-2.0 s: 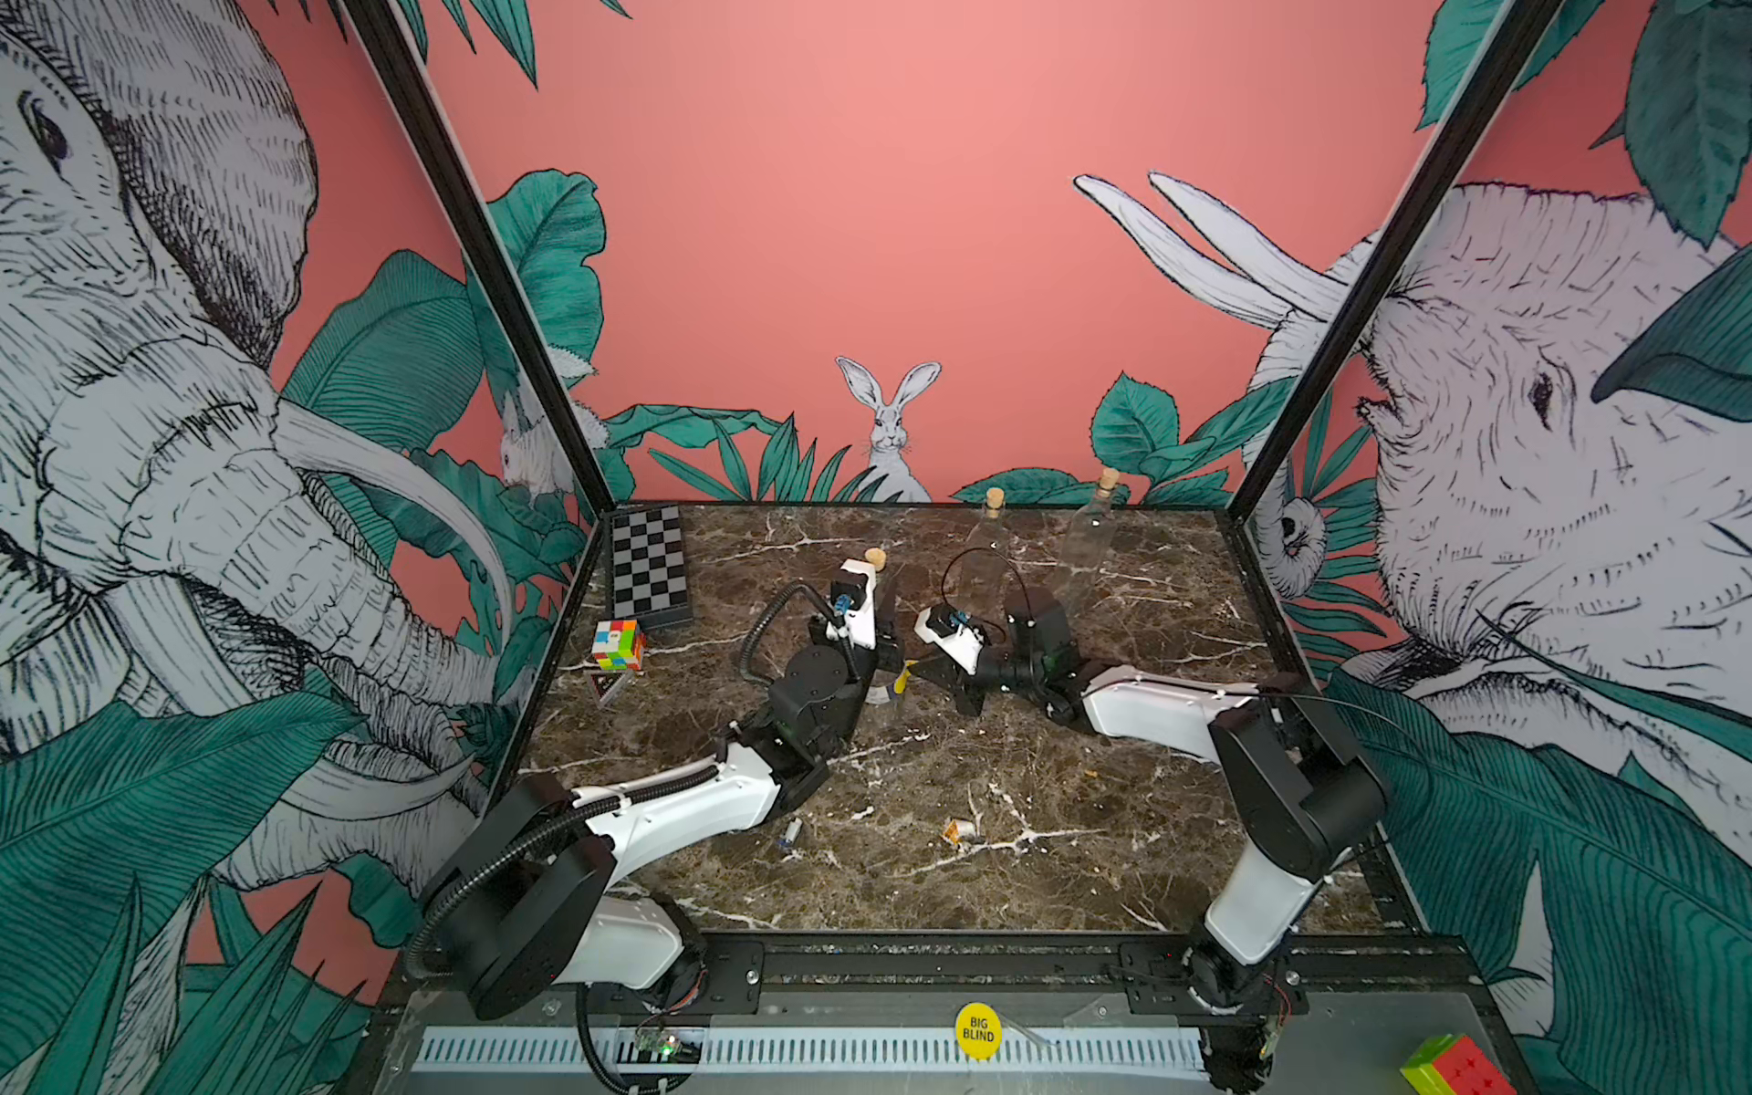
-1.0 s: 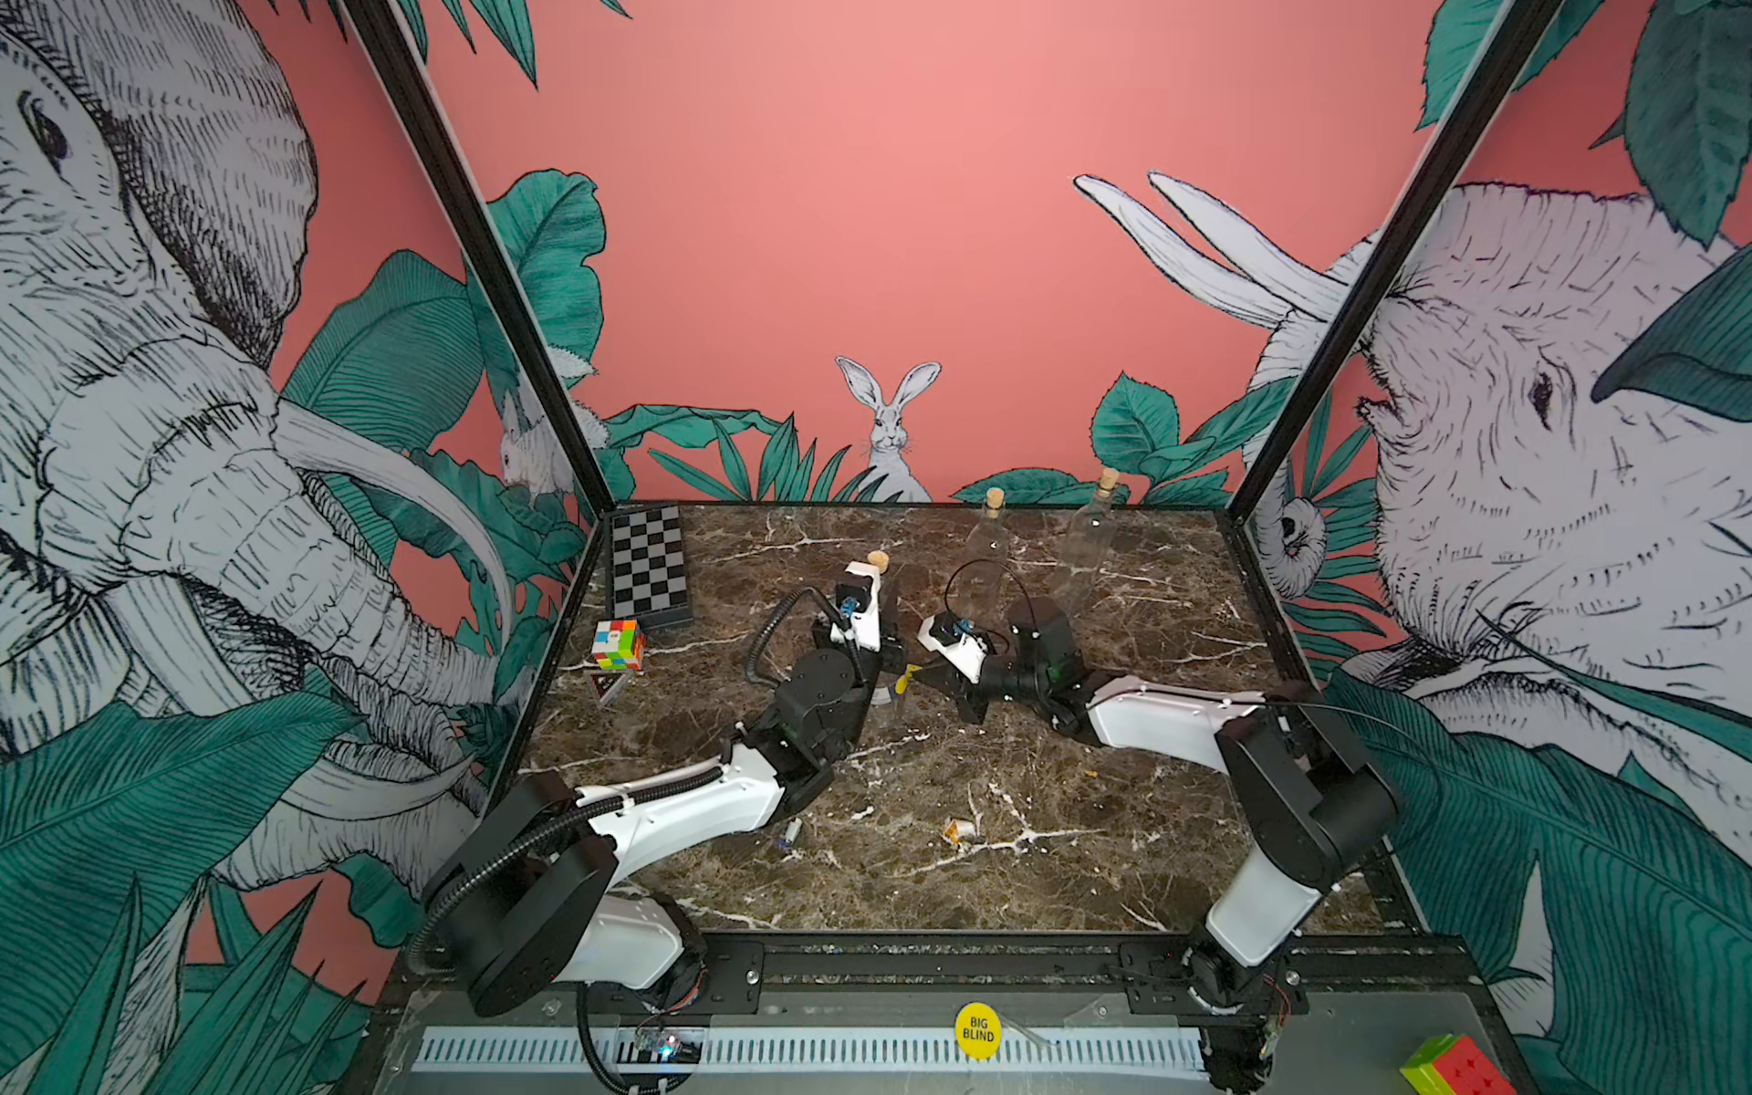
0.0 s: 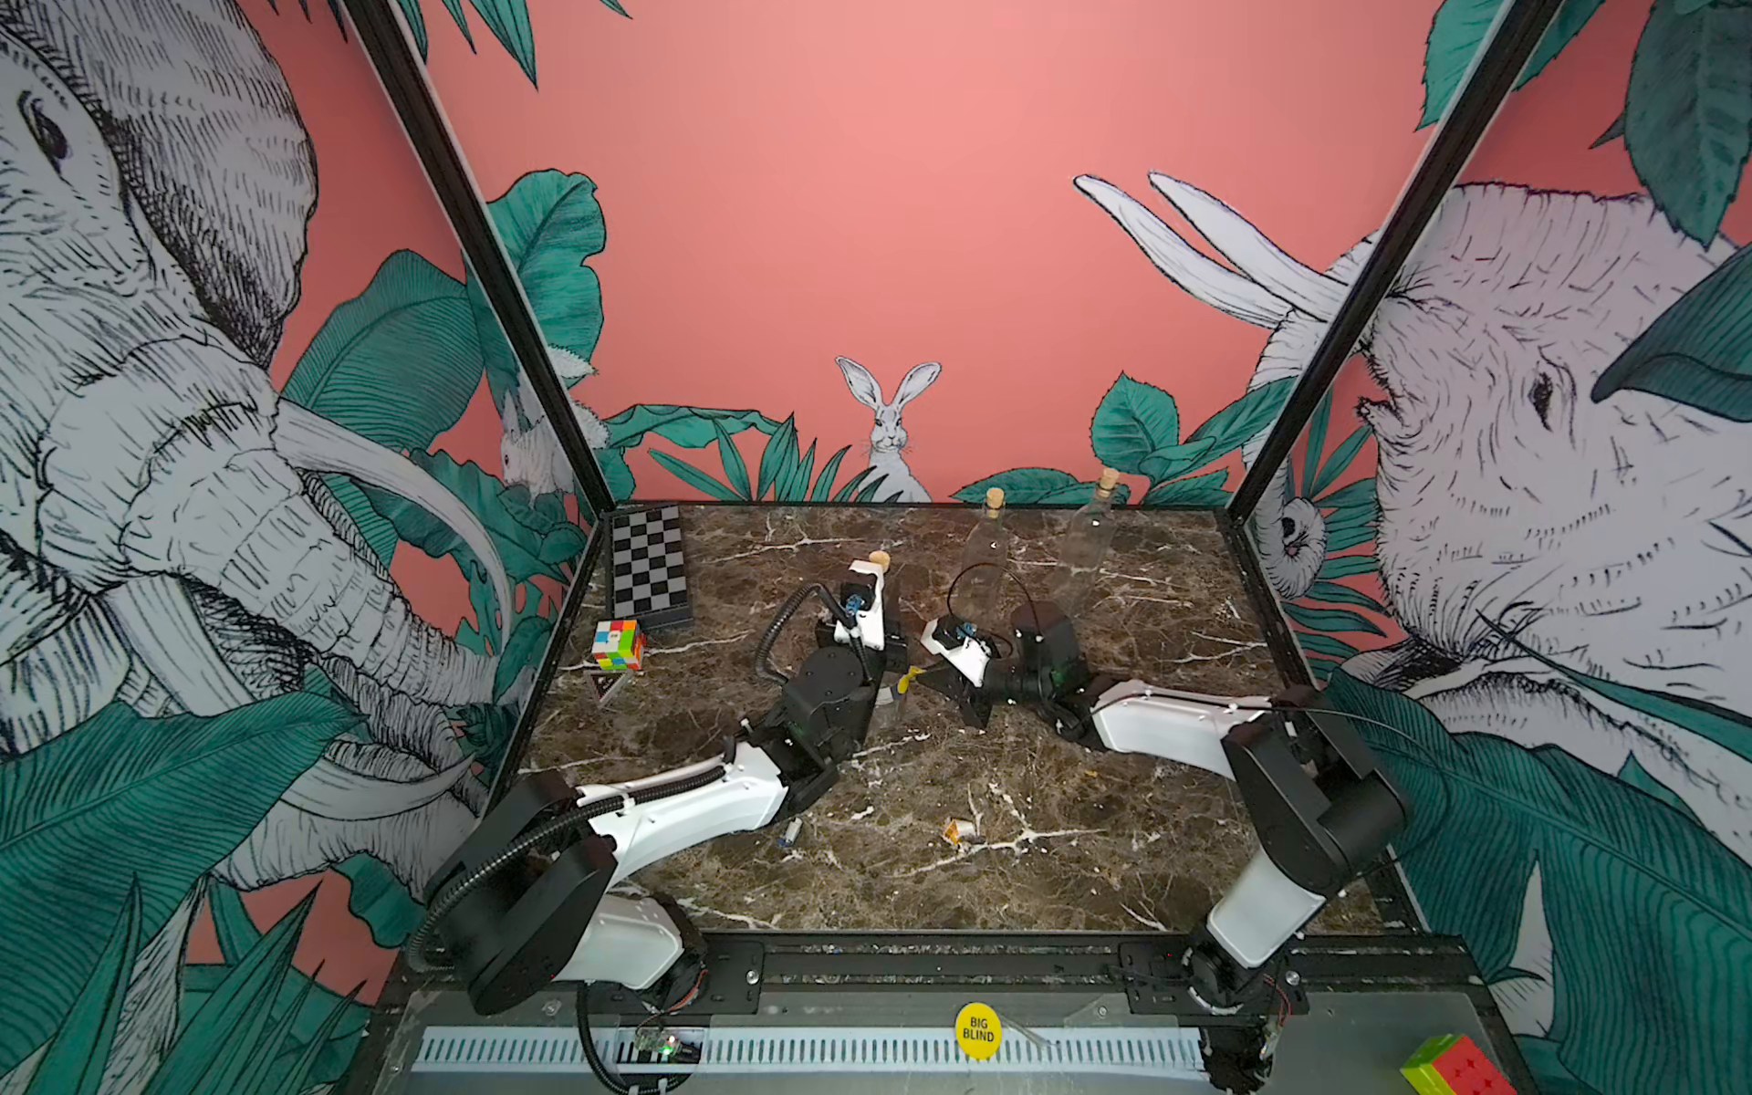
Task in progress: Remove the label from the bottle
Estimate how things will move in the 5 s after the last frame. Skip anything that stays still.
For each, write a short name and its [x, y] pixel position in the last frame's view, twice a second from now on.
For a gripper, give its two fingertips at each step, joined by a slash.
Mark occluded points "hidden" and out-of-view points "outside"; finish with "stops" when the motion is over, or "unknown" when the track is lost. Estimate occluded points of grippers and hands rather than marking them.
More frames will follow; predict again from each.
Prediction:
robot's right gripper: [920, 679]/[920, 679] [922, 681]/[922, 681] [925, 683]/[925, 683] [926, 685]/[926, 685] [927, 686]/[927, 686] [928, 691]/[928, 691] [932, 694]/[932, 694] [941, 712]/[941, 712] [960, 717]/[989, 658] [1022, 690]/[1064, 635] [1010, 708]/[1049, 661]

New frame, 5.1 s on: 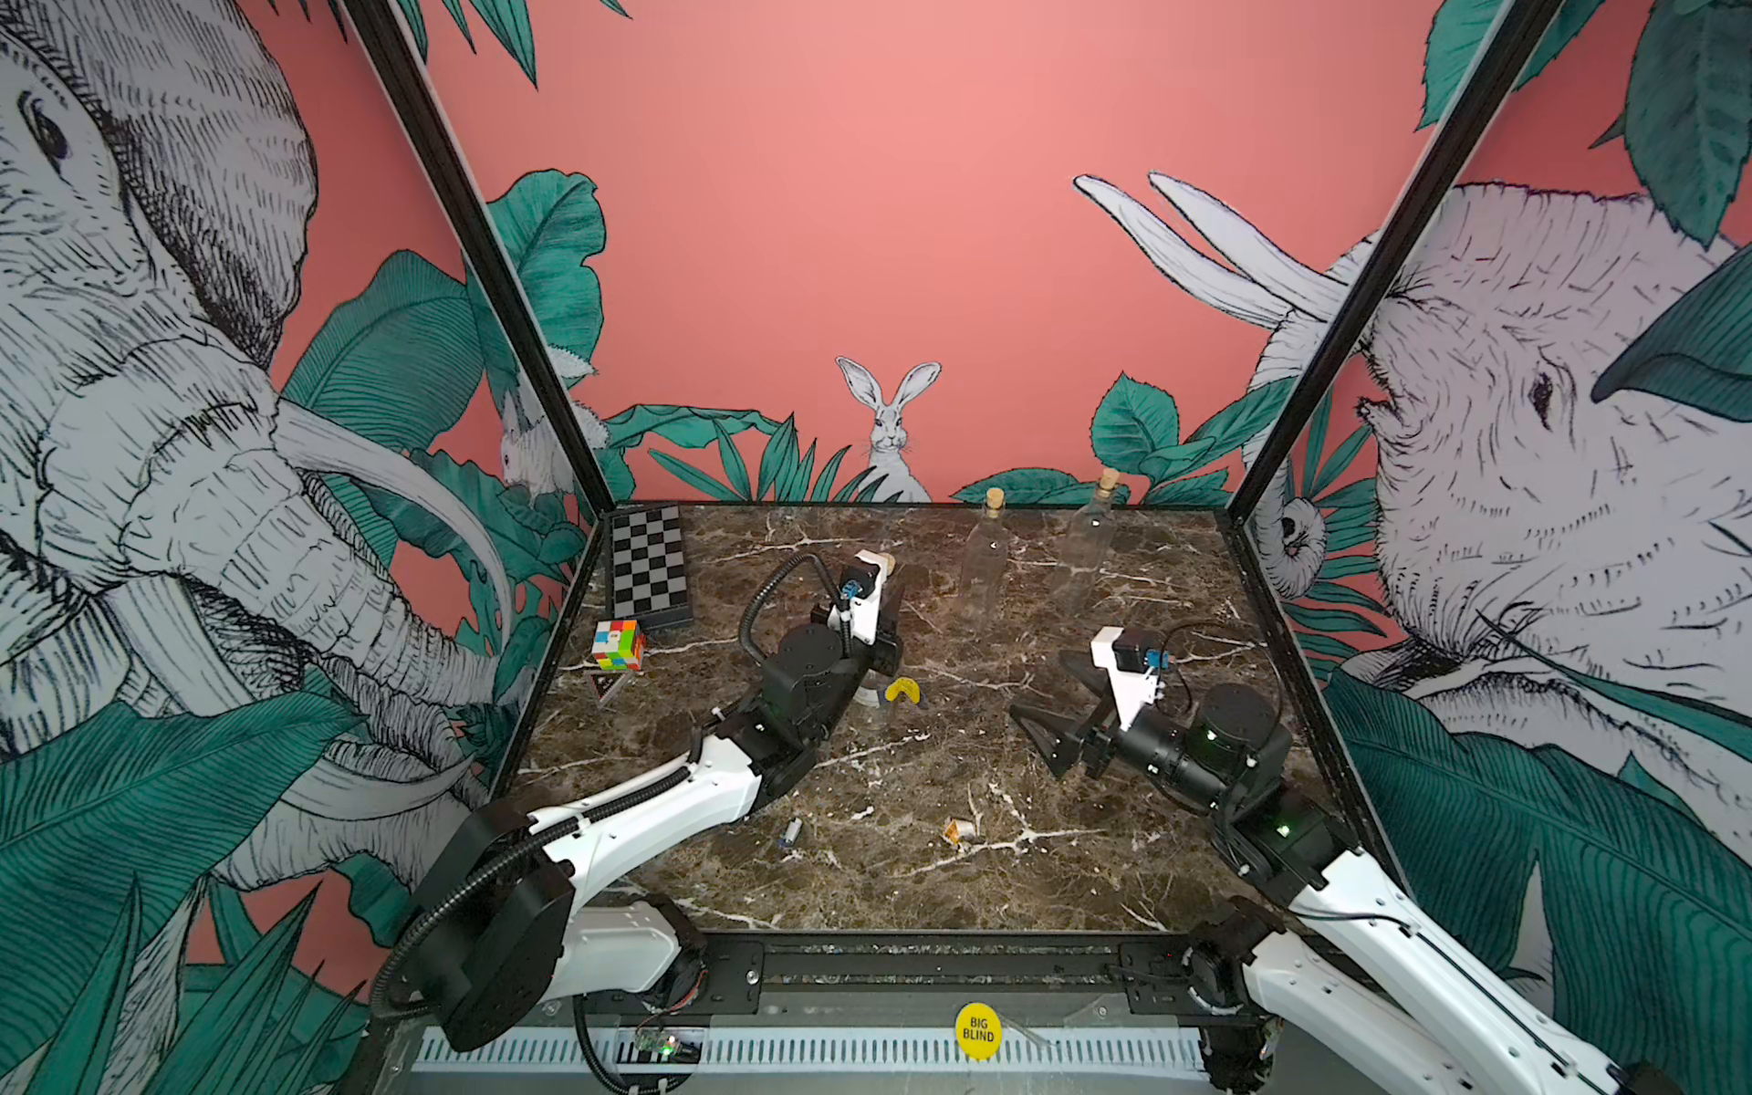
yellow label: [901, 690] [912, 693] [913, 696] [912, 693] [912, 693] [912, 693] [913, 692] [919, 688] [925, 673] [924, 649] [917, 638]
robot's left gripper: [884, 580]/[905, 588] [887, 592]/[917, 607] [864, 581]/[924, 624] [838, 557]/[868, 619] [877, 582]/[883, 637] [908, 579]/[914, 628] [912, 597]/[916, 633] [913, 601]/[916, 626] [917, 590]/[928, 610] [887, 569]/[906, 579] [875, 559]/[915, 579]
robot's right gripper: [1014, 708]/[1054, 660] [1016, 707]/[1059, 660] [1013, 708]/[1055, 662] [992, 715]/[1023, 663] [984, 716]/[1011, 664] [983, 716]/[1011, 667] [982, 716]/[1011, 668] [982, 715]/[1012, 669] [992, 696]/[1030, 653] [1019, 676]/[1066, 635] [1026, 679]/[1076, 640]

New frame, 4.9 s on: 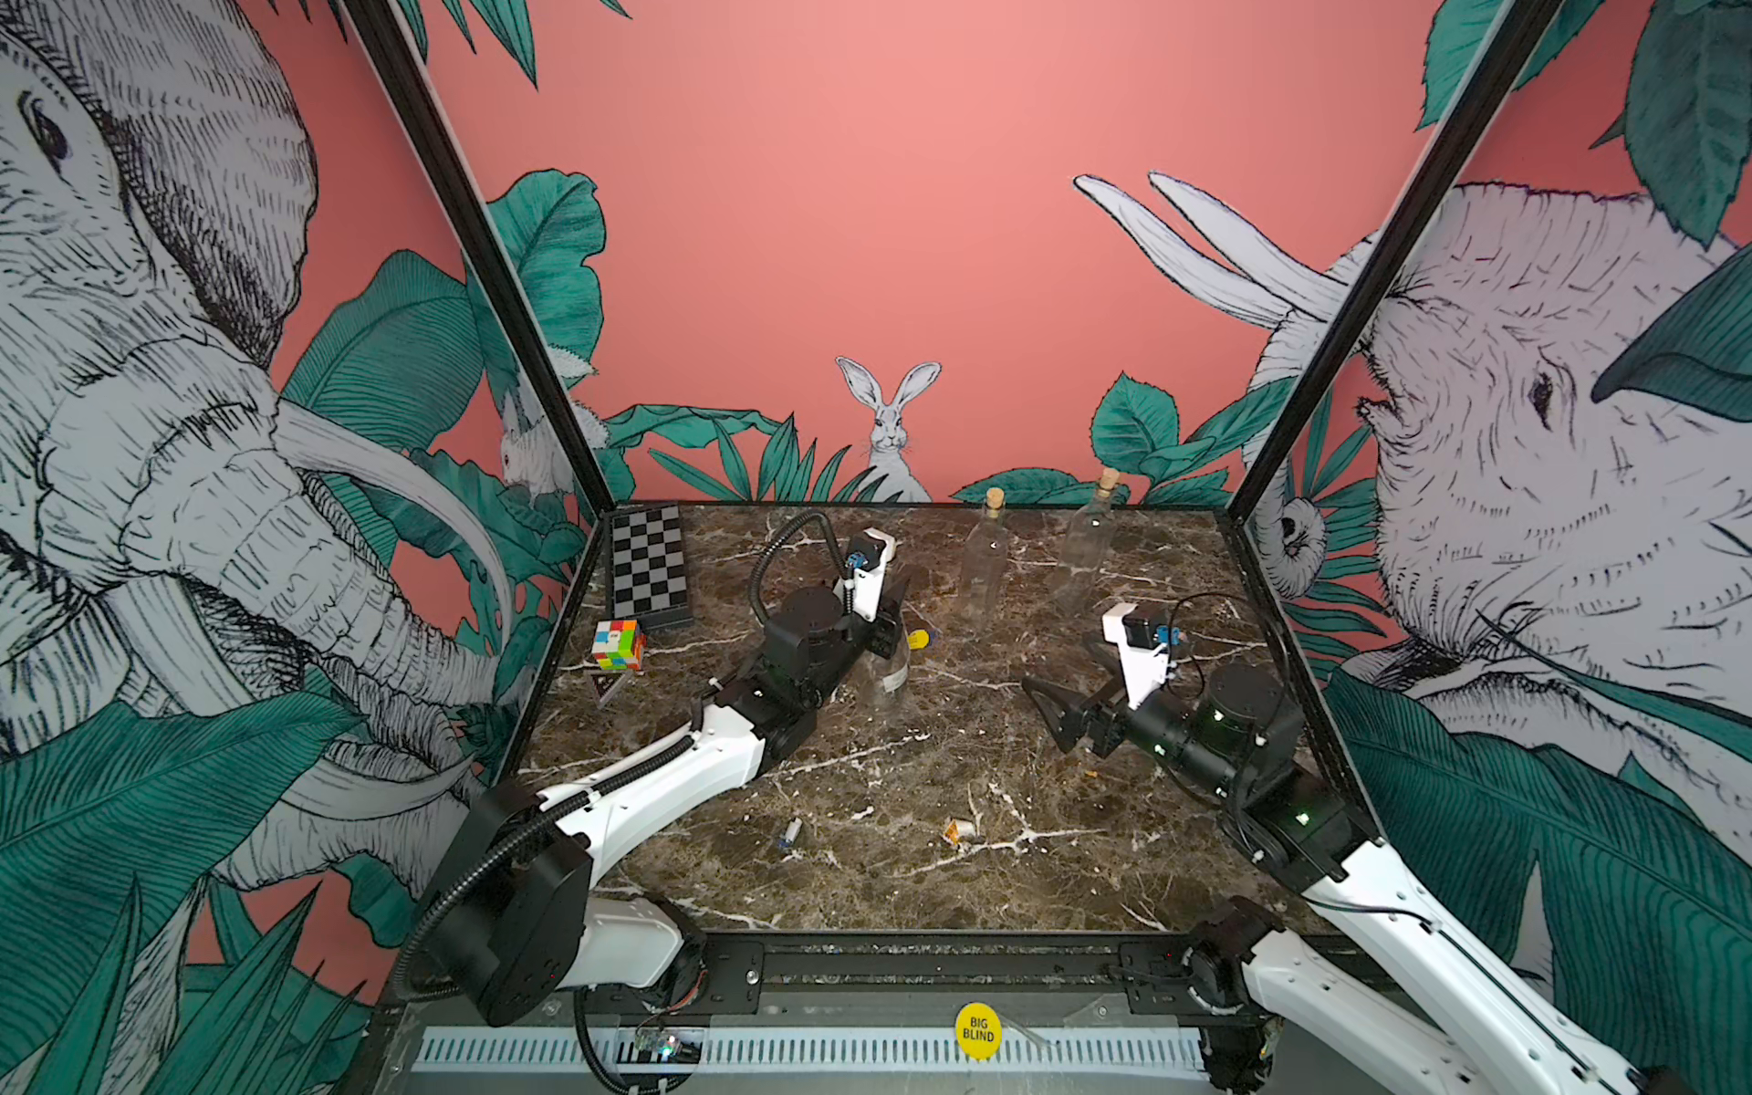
yellow label: [917, 638] [915, 640] [914, 641] [915, 637] [921, 641] [928, 663] stops
robot's left gripper: [884, 564]/[907, 575] [865, 549]/[927, 599] [879, 559]/[922, 607] [904, 563]/[925, 588] [908, 565]/[922, 581] [919, 580]/[927, 596] [926, 599]/[931, 617] [927, 602]/[932, 620] [926, 600]/[931, 618] stops
robot's right gripper: [1025, 680]/[1075, 641] [1018, 684]/[1066, 644] [1006, 691]/[1049, 651] [1006, 693]/[1049, 653] [1001, 694]/[1046, 653] [961, 695]/[989, 647] [940, 704]/[956, 646] [924, 698]/[931, 652] [926, 693]/[929, 674] [927, 681]/[928, 679] [927, 677]/[927, 676]

